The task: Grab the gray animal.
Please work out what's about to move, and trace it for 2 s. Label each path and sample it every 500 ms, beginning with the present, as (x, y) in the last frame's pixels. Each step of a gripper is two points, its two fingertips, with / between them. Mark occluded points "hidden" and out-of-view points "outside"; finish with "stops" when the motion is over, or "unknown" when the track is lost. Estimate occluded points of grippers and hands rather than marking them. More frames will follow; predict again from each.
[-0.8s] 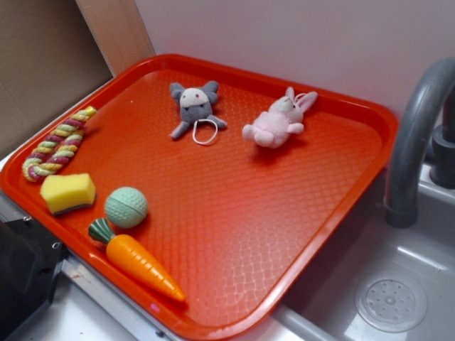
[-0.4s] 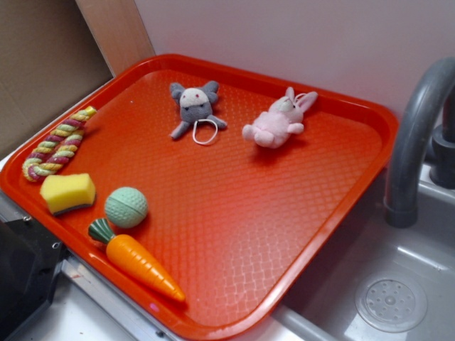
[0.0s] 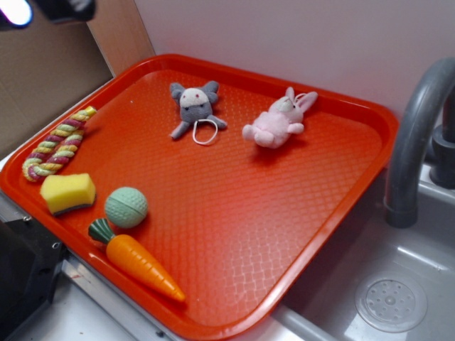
gray plush animal: (196, 107) (196, 107) (196, 107) (193, 105) (165, 104)
black robot gripper: (18, 23)/(63, 17) (89, 58)/(134, 52) (161, 94)/(205, 87) (174, 113)/(211, 107) (151, 107)/(181, 110)

